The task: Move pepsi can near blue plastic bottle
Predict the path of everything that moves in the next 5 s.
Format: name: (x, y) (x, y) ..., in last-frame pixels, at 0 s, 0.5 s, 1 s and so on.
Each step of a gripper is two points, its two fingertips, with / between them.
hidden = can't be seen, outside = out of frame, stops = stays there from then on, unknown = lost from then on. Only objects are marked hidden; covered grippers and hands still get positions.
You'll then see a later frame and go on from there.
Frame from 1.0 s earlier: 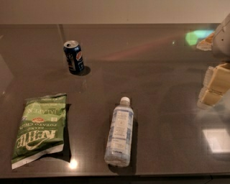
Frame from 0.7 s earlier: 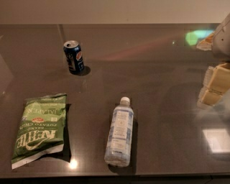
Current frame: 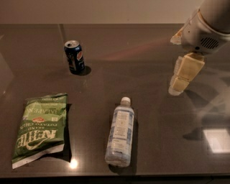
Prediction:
blue pepsi can: (74, 57) (74, 57) (74, 57) (74, 57) (74, 57) (74, 57) (74, 57) (74, 57) (74, 57) (76, 56) (81, 53)
robot gripper with yellow fingers: (174, 93)/(172, 42) (147, 85)/(150, 39) (124, 81)/(130, 38) (108, 78)/(118, 37) (92, 74)/(106, 36) (80, 71)/(96, 35) (73, 68)/(90, 33) (68, 64)/(84, 33) (66, 60)/(81, 35) (70, 57)/(80, 42) (76, 55)/(83, 42)

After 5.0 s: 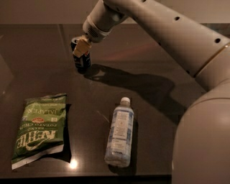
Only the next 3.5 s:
blue pepsi can: (81, 53) (95, 53) (106, 57) (116, 64) (120, 73) (119, 79) (118, 85) (118, 84)
robot gripper with yellow fingers: (76, 55)/(83, 42) (90, 54)/(96, 41) (102, 58)/(108, 45) (113, 66)/(118, 51) (118, 75)/(122, 60) (117, 82)/(121, 66) (116, 87)/(120, 71) (115, 88)/(119, 71)

